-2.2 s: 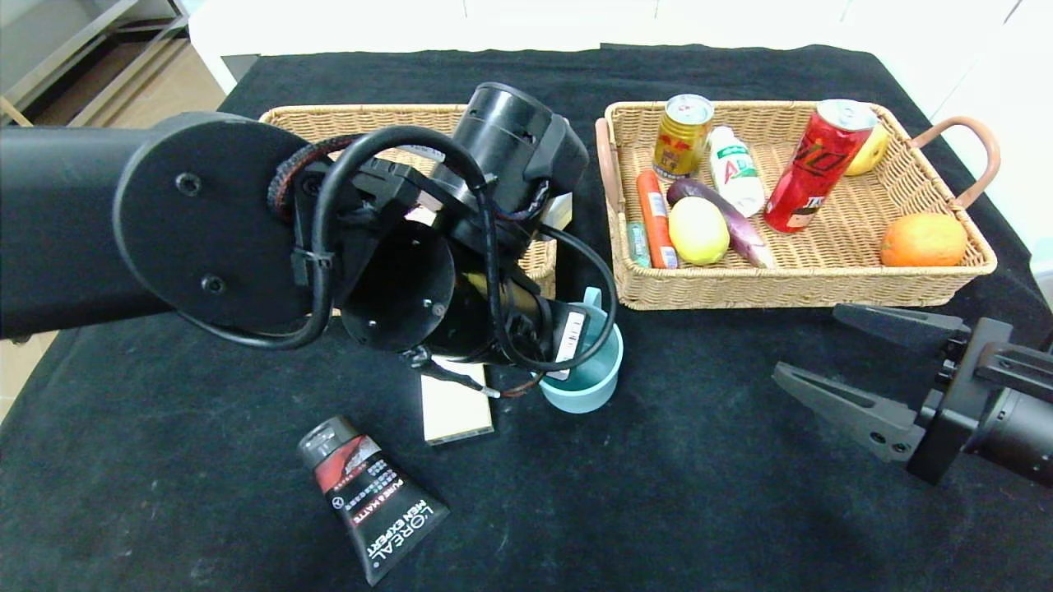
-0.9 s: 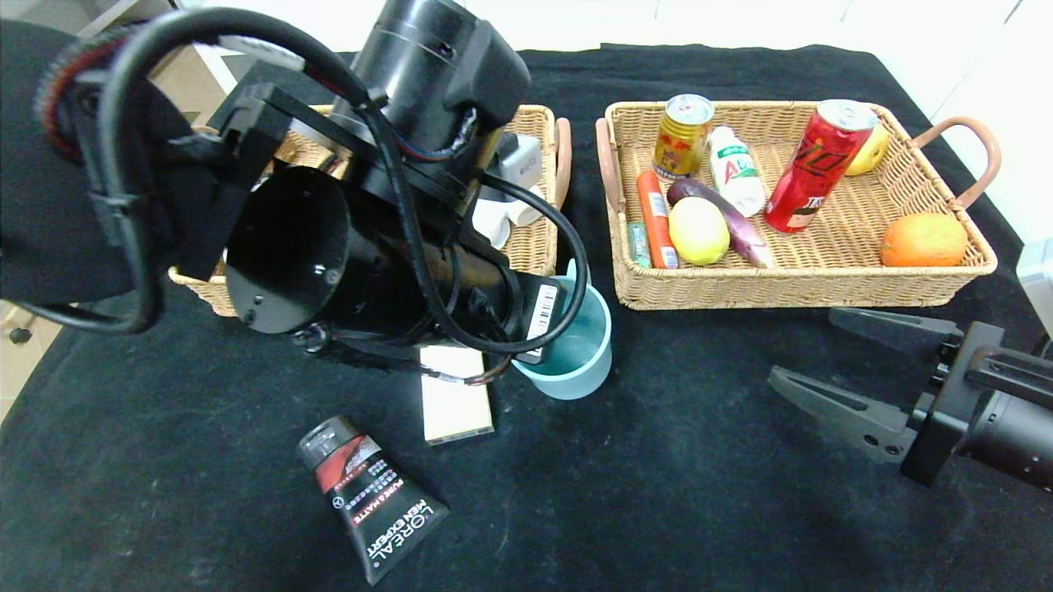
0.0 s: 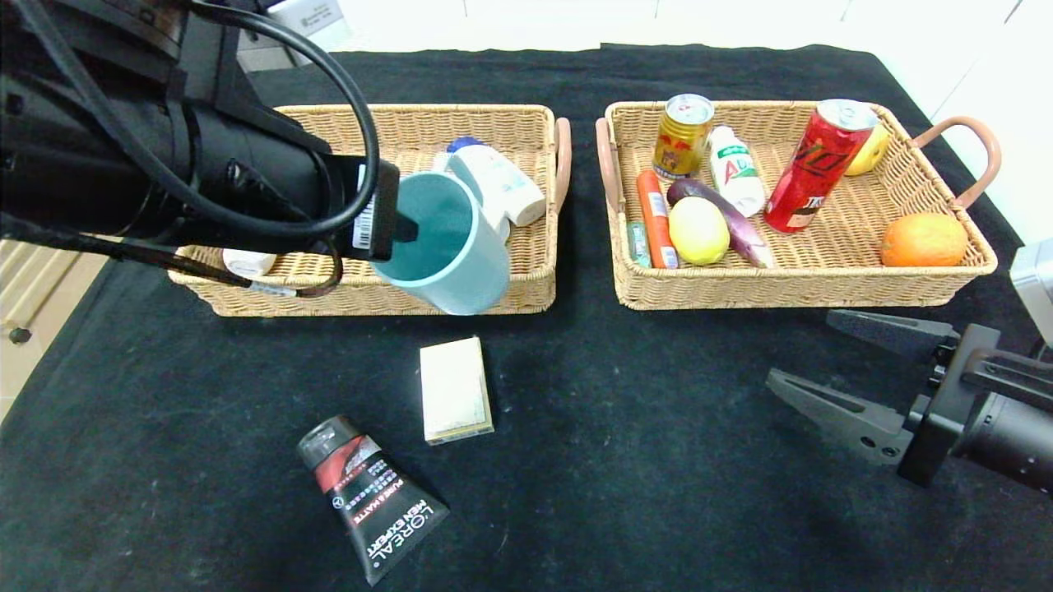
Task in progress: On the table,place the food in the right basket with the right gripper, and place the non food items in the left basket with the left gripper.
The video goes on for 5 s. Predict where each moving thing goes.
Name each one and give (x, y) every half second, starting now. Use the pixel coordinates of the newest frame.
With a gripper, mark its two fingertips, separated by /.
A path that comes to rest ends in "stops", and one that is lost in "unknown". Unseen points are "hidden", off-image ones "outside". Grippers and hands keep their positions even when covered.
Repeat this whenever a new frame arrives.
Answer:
light blue cup: (443, 238) (377, 177) (358, 164) (363, 187) (351, 200) (333, 210) (314, 219) stops
left gripper: (418, 229)/(401, 240) (352, 171)/(340, 184) (336, 159)/(324, 172) (352, 166)/(333, 183) (357, 166)/(323, 197) (348, 201)/(314, 220) (338, 236)/(305, 242) (360, 307)/(314, 313) (380, 390)/(317, 403) (390, 434)/(315, 453) (398, 437)/(312, 463)

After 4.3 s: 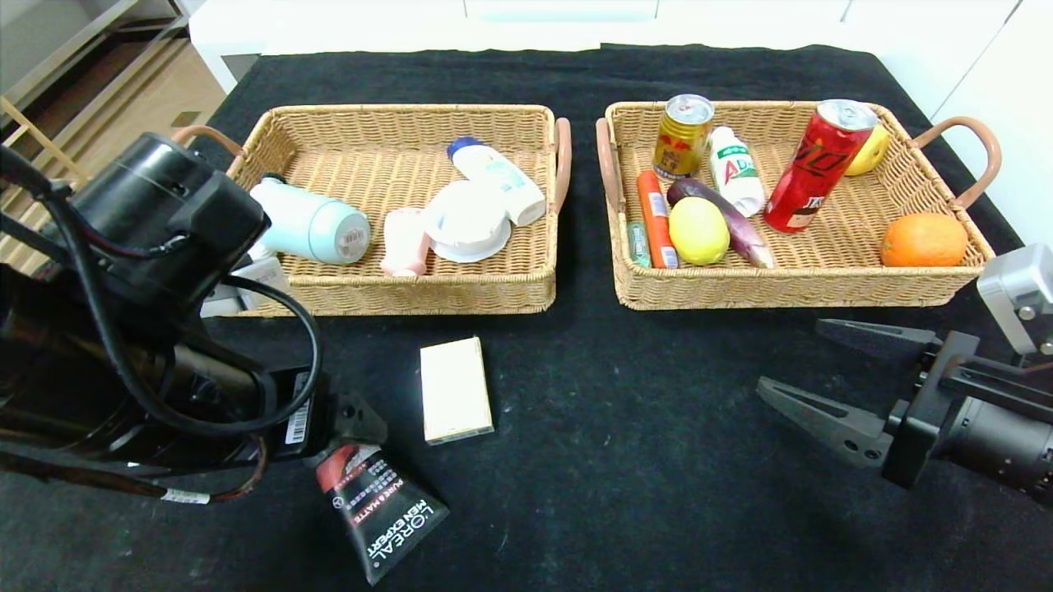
black L'Oreal tube: (372, 497) (372, 497) (372, 497) (372, 497) (372, 498) (372, 501) (372, 505) (371, 496) (353, 439) (336, 336) (355, 257)
left gripper: (387, 433)/(316, 449) (394, 435)/(313, 459) (402, 438)/(310, 468) (408, 442)/(309, 474) (407, 448)/(313, 476) (396, 452)/(324, 473) (385, 457)/(334, 470) (384, 448)/(331, 461) (369, 388)/(314, 401) (356, 292)/(298, 307) (369, 214)/(314, 232)

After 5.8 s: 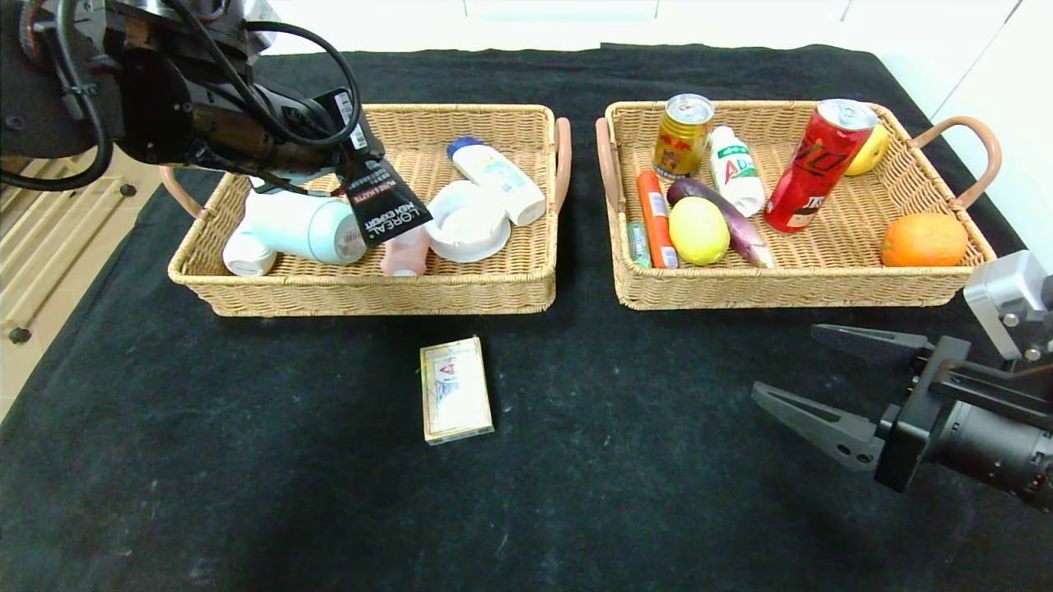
left gripper: (383, 151)/(337, 171) (393, 154)/(345, 176) (406, 156)/(329, 186) (416, 169)/(338, 192) (436, 240)/(358, 258) (448, 326)/(373, 337) (466, 375)/(383, 382) (493, 392)/(391, 395) (501, 399)/(393, 402) (506, 404)/(396, 406) (500, 405)/(405, 406)

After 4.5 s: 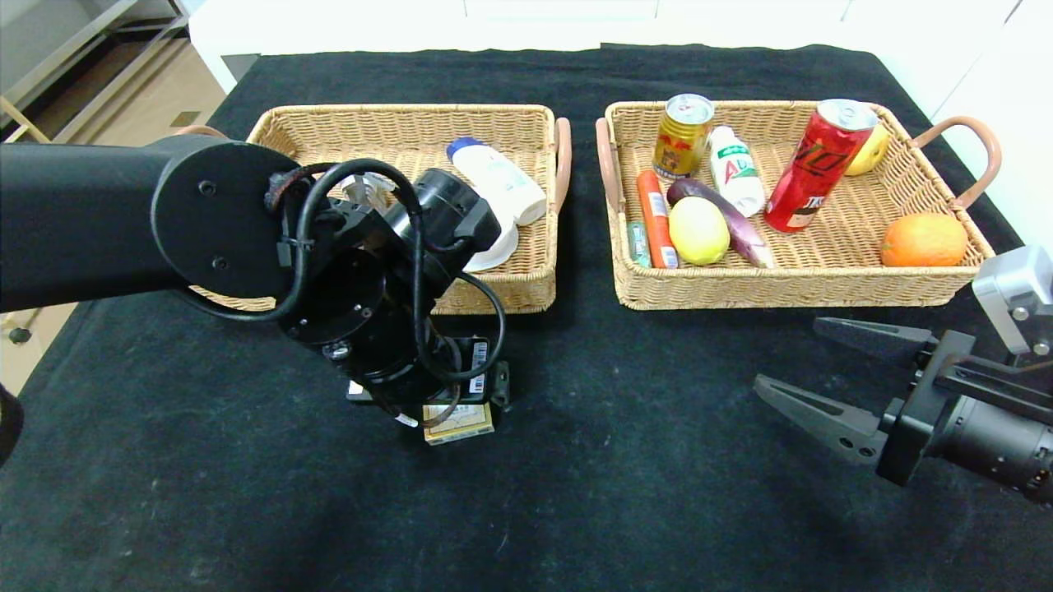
playing card box: (456, 390) (455, 390) (449, 390) (446, 388) (441, 352) (434, 308) (428, 263) (432, 221) (436, 179) (441, 158) (448, 178)
left gripper: (507, 405)/(397, 406) (499, 405)/(405, 406) (487, 405)/(413, 406) (484, 402)/(410, 404) (480, 366)/(404, 367) (474, 321)/(396, 323) (469, 276)/(388, 278) (471, 233)/(396, 237) (473, 190)/(404, 196) (475, 167)/(412, 175) (479, 186)/(418, 192)

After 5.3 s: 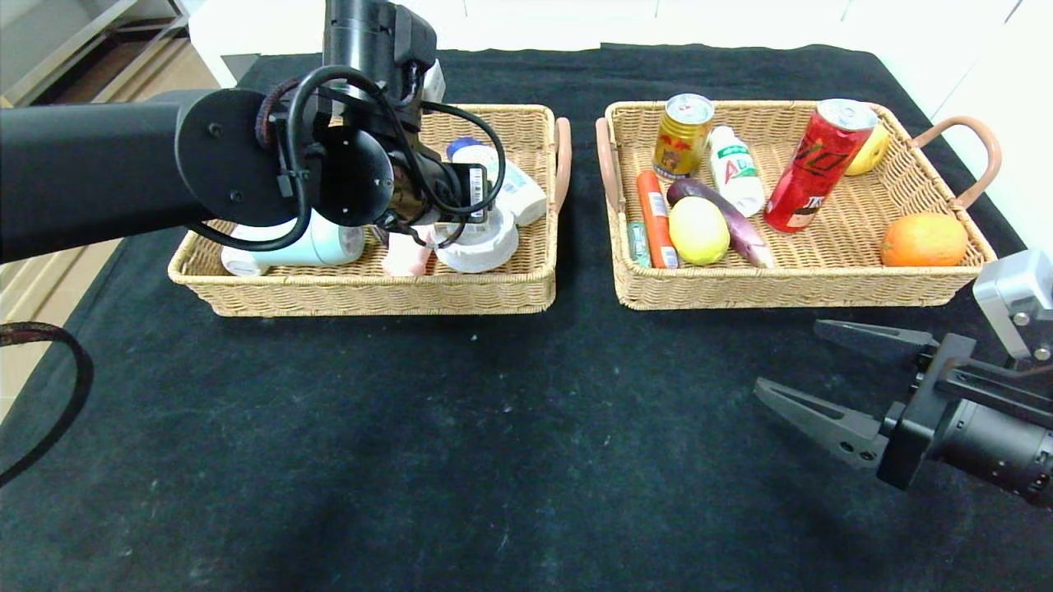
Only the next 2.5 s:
left gripper: (480, 196)/(421, 201) (489, 196)/(411, 201) (465, 185)/(403, 195) (400, 198)/(366, 208) (224, 255)/(209, 267) outside
right gripper: (755, 386)/(814, 327) (755, 386)/(814, 327) (771, 373)/(831, 315) (809, 356)/(873, 303) (969, 417)/(1029, 356) outside

